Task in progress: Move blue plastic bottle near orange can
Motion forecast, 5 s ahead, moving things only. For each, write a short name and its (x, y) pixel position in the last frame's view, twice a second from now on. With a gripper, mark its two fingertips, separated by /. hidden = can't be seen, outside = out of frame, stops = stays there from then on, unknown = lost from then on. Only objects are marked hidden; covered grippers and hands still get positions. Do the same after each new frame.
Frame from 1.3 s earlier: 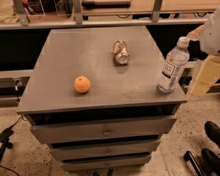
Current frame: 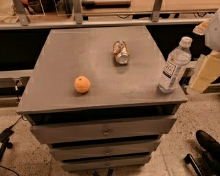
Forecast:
clear blue plastic bottle: (174, 68) (174, 68) (174, 68) (174, 67) (172, 67) (172, 70) (172, 71) (172, 69) (170, 61) (149, 57) (125, 64)
gripper with yellow fingers: (192, 92)/(194, 31) (187, 84)/(191, 29) (179, 79)/(182, 34) (175, 79)/(177, 38) (170, 73)/(172, 44) (170, 71)/(169, 51) (169, 70)/(168, 53) (170, 67)/(169, 51) (169, 58)/(169, 43) (148, 52)/(147, 37) (121, 58)/(121, 42)

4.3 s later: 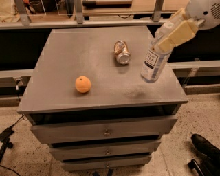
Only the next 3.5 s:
clear blue plastic bottle: (157, 54) (133, 62) (120, 65) (113, 67) (107, 69) (105, 67) (103, 67) (101, 68)
gripper with yellow fingers: (157, 50)/(156, 35) (130, 56)/(130, 40) (116, 59)/(117, 43) (109, 61)/(110, 45) (102, 63)/(103, 47) (101, 61)/(103, 45) (106, 62)/(106, 40) (114, 66)/(110, 34)

